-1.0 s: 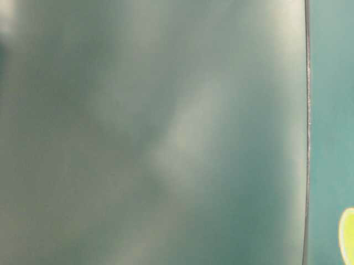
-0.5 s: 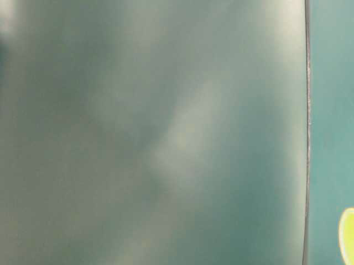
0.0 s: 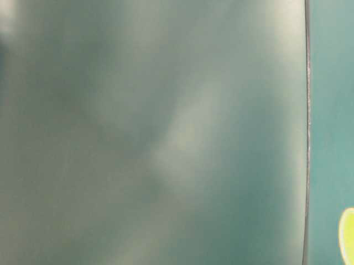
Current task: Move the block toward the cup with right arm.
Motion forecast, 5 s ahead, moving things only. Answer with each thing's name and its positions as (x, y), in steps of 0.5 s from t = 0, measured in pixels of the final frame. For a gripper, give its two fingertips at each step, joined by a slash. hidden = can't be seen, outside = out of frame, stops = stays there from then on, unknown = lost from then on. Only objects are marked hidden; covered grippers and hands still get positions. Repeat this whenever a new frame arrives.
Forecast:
black gripper with orange fingertips: outside outside outside outside outside outside outside outside (342, 50)/(350, 36) (298, 146)/(307, 136) (269, 210)/(277, 201)

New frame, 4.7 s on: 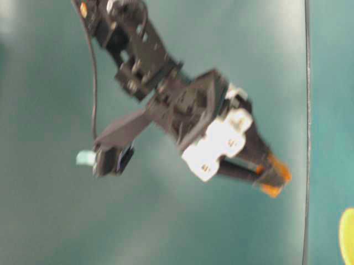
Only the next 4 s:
black gripper with orange fingertips: (279, 189)/(288, 179) (261, 226)/(268, 218) (256, 242)/(263, 234) (254, 252)/(260, 244) (252, 261)/(258, 253) (254, 260)/(261, 252) stops

